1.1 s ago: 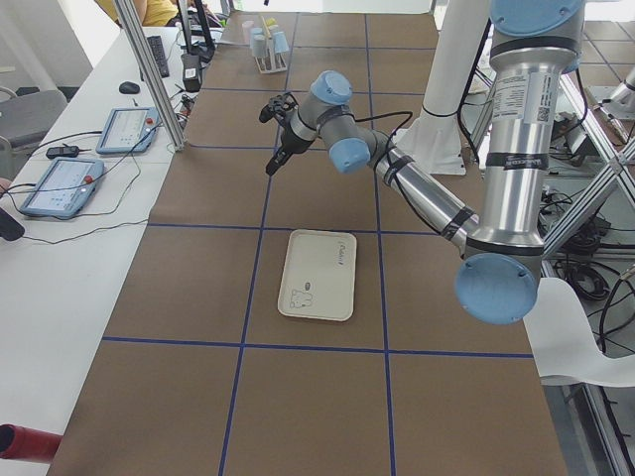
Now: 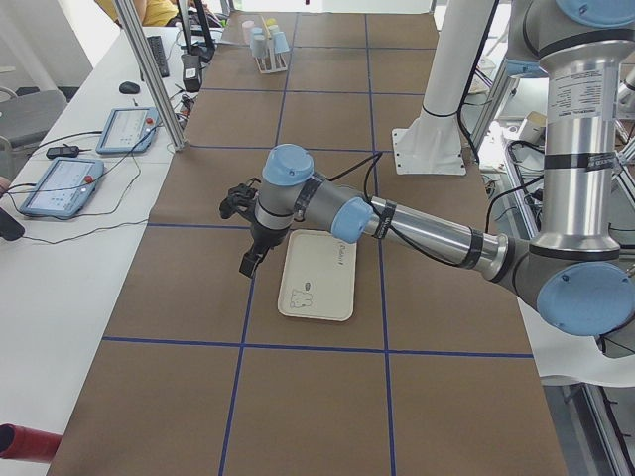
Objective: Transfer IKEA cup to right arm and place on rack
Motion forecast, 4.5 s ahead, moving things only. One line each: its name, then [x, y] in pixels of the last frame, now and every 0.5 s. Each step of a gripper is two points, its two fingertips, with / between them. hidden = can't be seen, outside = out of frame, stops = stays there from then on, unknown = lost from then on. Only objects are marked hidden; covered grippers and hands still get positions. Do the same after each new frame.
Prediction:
robot's left gripper: [252, 278]/[271, 252] [256, 295]/[271, 265] [247, 290]/[263, 261] [241, 277]/[257, 248] [248, 272]/[263, 242] [248, 267]/[263, 238] [243, 267]/[258, 238] stops

